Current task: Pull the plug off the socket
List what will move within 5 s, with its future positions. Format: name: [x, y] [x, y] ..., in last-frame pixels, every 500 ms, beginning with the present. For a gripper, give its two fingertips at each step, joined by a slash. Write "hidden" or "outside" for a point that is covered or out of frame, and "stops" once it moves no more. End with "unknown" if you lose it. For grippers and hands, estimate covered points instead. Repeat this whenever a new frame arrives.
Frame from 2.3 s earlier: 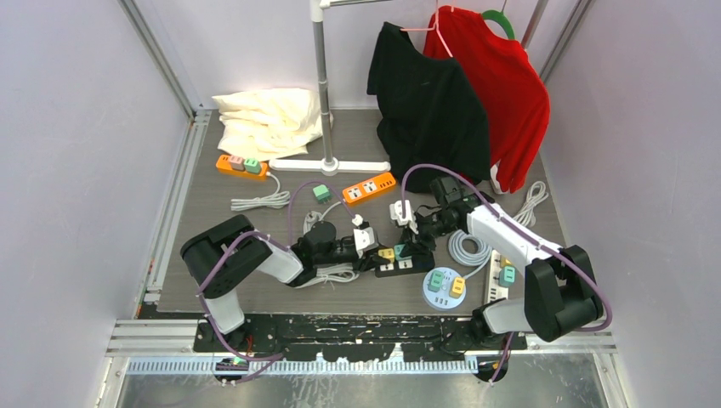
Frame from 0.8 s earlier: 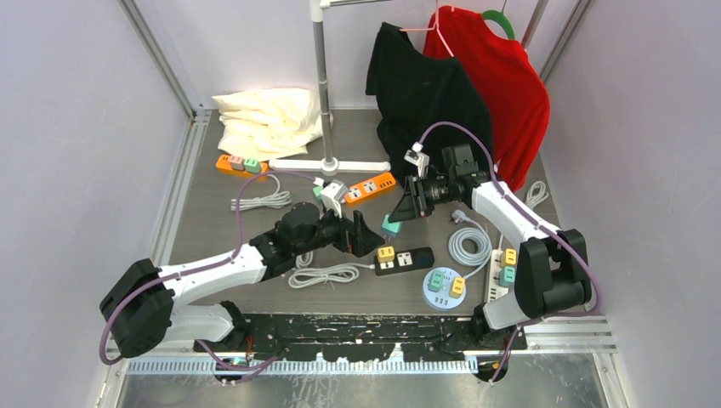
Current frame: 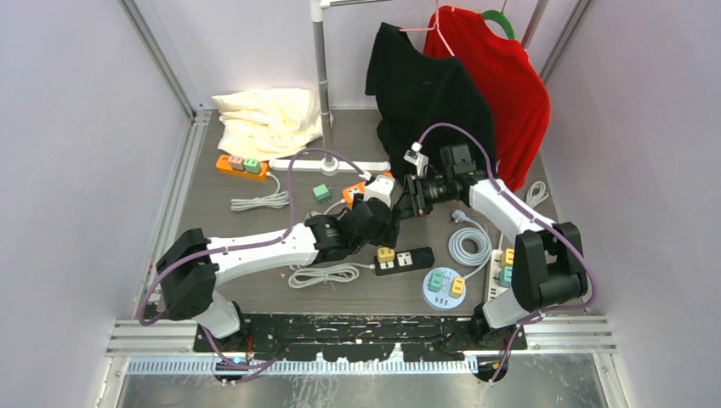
robot's left gripper: [373, 221]/[397, 229] [383, 224]/[394, 228] [357, 231]/[369, 235] [316, 209]/[329, 212] [308, 187]/[321, 188] [311, 187]/[323, 188] [311, 188]/[329, 189] [306, 194]/[329, 194] [308, 198]/[334, 200] [324, 202]/[345, 209] [332, 201]/[351, 224]
robot's right gripper: [388, 219]/[391, 218] [387, 218]/[391, 217] [389, 217]/[396, 215] [392, 216]/[399, 214] [392, 216]/[400, 214] [392, 217]/[400, 214] [393, 217]/[400, 214] [393, 217]/[400, 214] [393, 218]/[401, 215] [395, 220]/[402, 215] [406, 247]/[408, 224]

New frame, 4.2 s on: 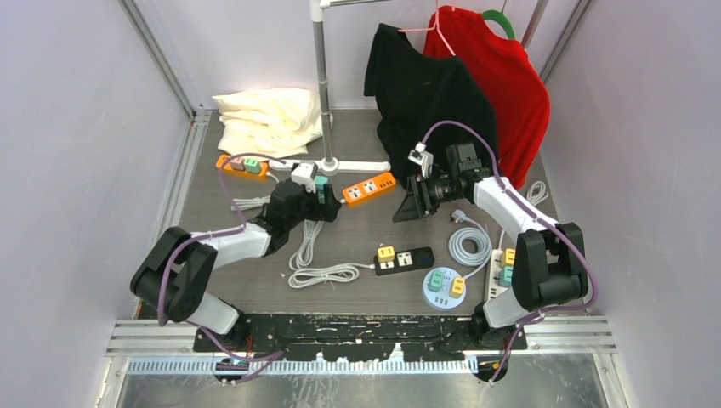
robot's left gripper: [315, 198]/[339, 203] [332, 197]/[352, 214] [358, 230]/[371, 258] [382, 253]/[389, 286] [384, 243]/[392, 270] [373, 246]/[383, 273] [375, 245]/[384, 273] [376, 245]/[385, 274] [383, 248]/[390, 277] [386, 250]/[392, 274] [388, 254]/[391, 270]
robot's right gripper: [394, 219]/[401, 215] [398, 224]/[403, 215] [415, 264]/[409, 235] [419, 271]/[410, 241] [419, 274]/[409, 244] [396, 269]/[391, 242] [387, 263]/[384, 245] [387, 259]/[386, 249] stops

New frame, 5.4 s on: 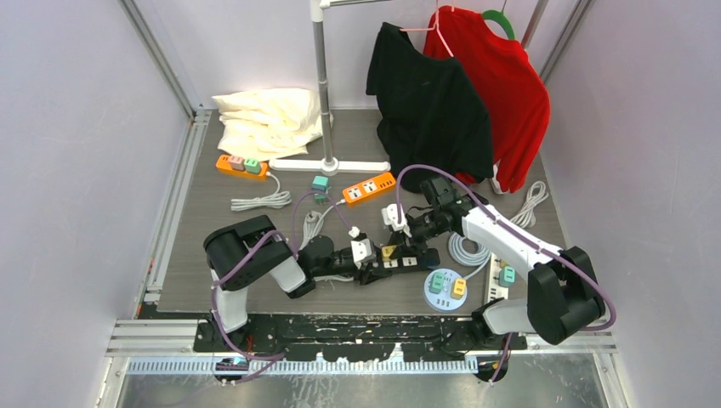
yellow plug adapter: [390, 251] [392, 250] [393, 249] [393, 252] [403, 238] [411, 220] [411, 212] [405, 217] [397, 222] hidden hidden
black power strip: [409, 261] [411, 260] [413, 259] [409, 257] [397, 245] [391, 220] [391, 203] stops
bundled white power cord: [326, 274] [326, 274] [326, 274] [326, 274] [325, 273] [332, 262] [341, 250] stops
robot's left gripper: [388, 255]/[391, 270] [390, 255]/[394, 270] [393, 251]/[396, 267] [391, 252]/[395, 267] [384, 247]/[389, 261] [376, 214]/[386, 224] [368, 200]/[387, 217] [366, 217]/[382, 232] [364, 232]/[384, 239] [371, 225]/[399, 234] [386, 221]/[400, 227]
robot's right gripper: [389, 258]/[387, 248] [395, 257]/[392, 247] [397, 251]/[395, 242] [394, 252]/[392, 243] [396, 256]/[393, 246] [413, 214]/[416, 205] [411, 212]/[415, 204] [404, 216]/[407, 211] [398, 216]/[400, 215] stops

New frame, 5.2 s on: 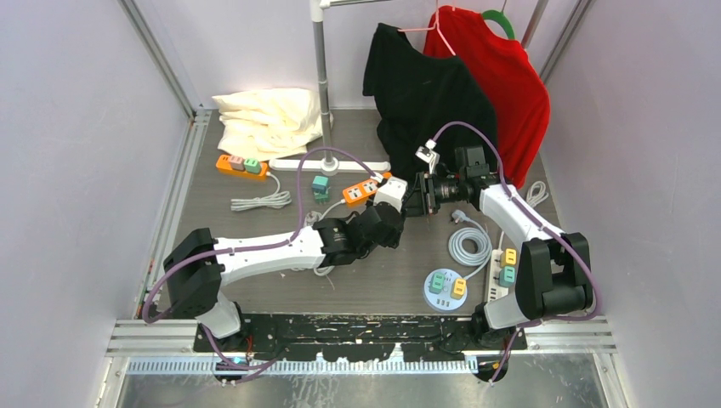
robot's left gripper: [386, 220]/[400, 226] [371, 227]/[385, 233] [345, 218]/[359, 222] [314, 211]/[328, 213] [310, 200]/[323, 201] [302, 203]/[325, 204] [309, 210]/[338, 212] [369, 248]/[386, 261] [402, 265]/[430, 285] [409, 268]/[439, 286] [420, 260]/[451, 272]
robot's right gripper: [394, 215]/[397, 214] [393, 217]/[399, 214] [394, 218]/[399, 215] [394, 218]/[399, 215] [394, 219]/[399, 216] [395, 221]/[400, 217] [398, 225]/[403, 218] [425, 232]/[429, 216] [445, 217]/[455, 203] [446, 211]/[458, 200] [453, 218]/[468, 207]

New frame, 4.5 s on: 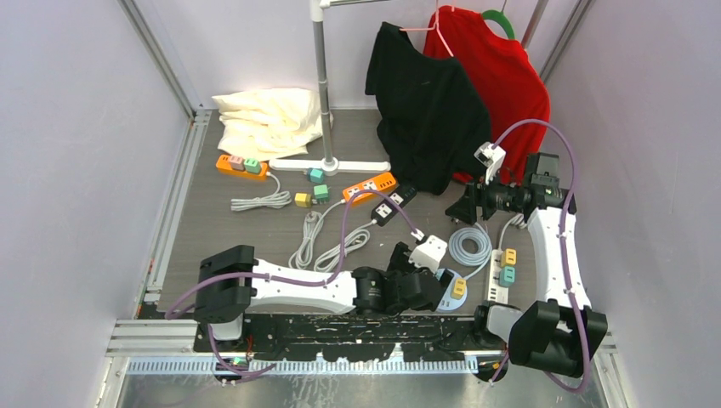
round blue socket: [445, 290] [445, 290] [445, 290] [445, 290] [446, 290] [438, 280] [419, 261] [401, 249] stops
yellow plug adapter: [458, 289] [458, 289] [458, 289] [458, 289] hidden hidden hidden [412, 247] stops
coiled blue-grey cord: [470, 246] [470, 246] [470, 246] [470, 246] [470, 246] [469, 241] [458, 226] [444, 210] stops
robot's left gripper: [410, 268]/[440, 287] [421, 260]/[450, 271] [412, 268]/[436, 281] [422, 269]/[448, 282] [423, 274]/[446, 285] [428, 277]/[435, 280] [398, 240]/[405, 243] [384, 242]/[393, 245] [370, 248]/[388, 260] [361, 227]/[382, 256] [375, 232]/[388, 264]
robot's right gripper: [446, 211]/[459, 200] [453, 220]/[468, 209] [456, 221]/[473, 212] [456, 223]/[472, 214] [455, 223]/[472, 215] [455, 223]/[472, 215] [449, 228]/[463, 217] [429, 261]/[436, 233] [419, 262]/[420, 232] [407, 256]/[410, 230] [405, 255]/[406, 237]

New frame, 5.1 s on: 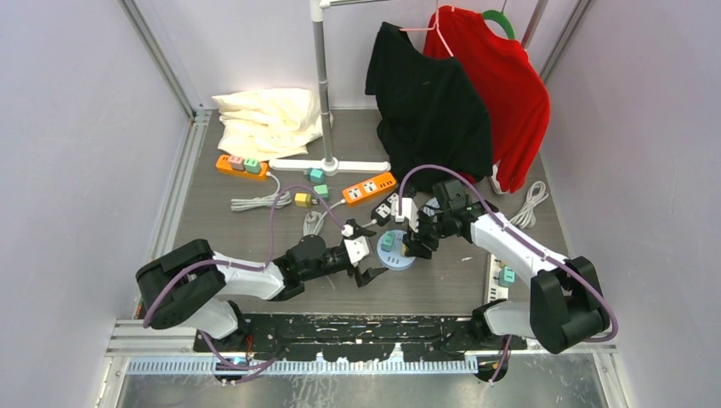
round blue socket: [395, 249] [397, 255] [403, 274] [403, 275] [404, 275] [405, 275] [406, 275] [408, 274] stops
green plug adapter: [386, 242] [388, 249] [395, 268] [395, 269] [396, 269] [397, 268] [398, 268] stops
yellow plug adapter: [407, 247] [408, 252] [415, 269] [416, 270] [416, 269] [416, 268] stops
robot's left gripper: [376, 233]/[388, 266] [379, 240]/[388, 272] [394, 249]/[397, 279] [397, 261]/[400, 286] [397, 261]/[401, 283] [399, 264]/[401, 277] [402, 264]/[404, 277] stops
robot's right gripper: [405, 254]/[406, 237] [408, 258]/[407, 243] [417, 276]/[411, 261] [421, 286]/[411, 262] [418, 281]/[410, 261] [415, 278]/[410, 262] [415, 277]/[410, 262] [420, 276]/[416, 261] [417, 274]/[414, 259] [419, 277]/[414, 262] [423, 274]/[420, 259]

